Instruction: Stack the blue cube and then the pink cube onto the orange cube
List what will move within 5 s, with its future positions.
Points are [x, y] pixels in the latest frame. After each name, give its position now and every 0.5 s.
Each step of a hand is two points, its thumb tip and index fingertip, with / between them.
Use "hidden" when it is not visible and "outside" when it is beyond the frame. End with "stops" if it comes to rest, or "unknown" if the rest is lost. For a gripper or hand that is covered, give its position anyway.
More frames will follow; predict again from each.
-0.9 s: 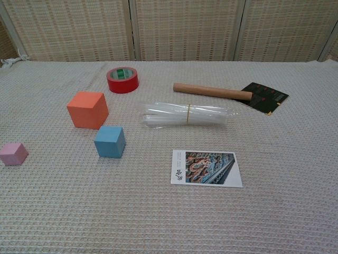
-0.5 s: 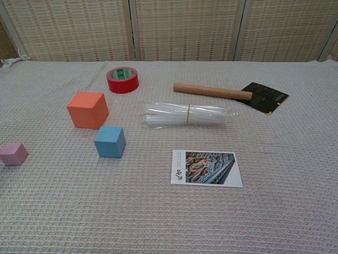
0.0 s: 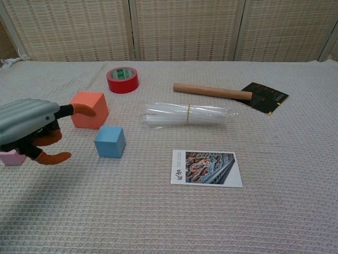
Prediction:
blue cube: [110, 142] [110, 142] [108, 136] [82, 88] [76, 83] [80, 88] [82, 88] stops
robot hand with orange fingertips: [70, 155]/[95, 114] [100, 148]/[119, 121] [98, 142]/[112, 119] [72, 95]/[86, 72] [66, 87]/[80, 68] [71, 91]/[84, 74] [71, 92]/[87, 74] [70, 92]/[89, 67] [29, 133]/[49, 101] [6, 160]/[22, 129] [9, 162]/[16, 141]

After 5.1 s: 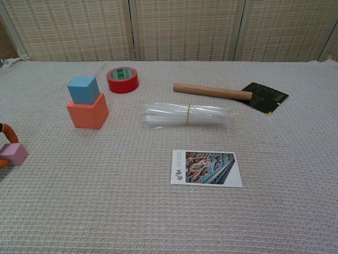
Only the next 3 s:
pink cube: [14, 154] [11, 139] [38, 78] [78, 69] [78, 71] [78, 74] [78, 74]
robot hand with orange fingertips: [10, 162]/[15, 143] [7, 147]/[12, 129] [35, 84]/[41, 66] [75, 74]/[82, 58] [74, 75]/[81, 60] [73, 75]/[86, 58] [73, 75]/[88, 53]

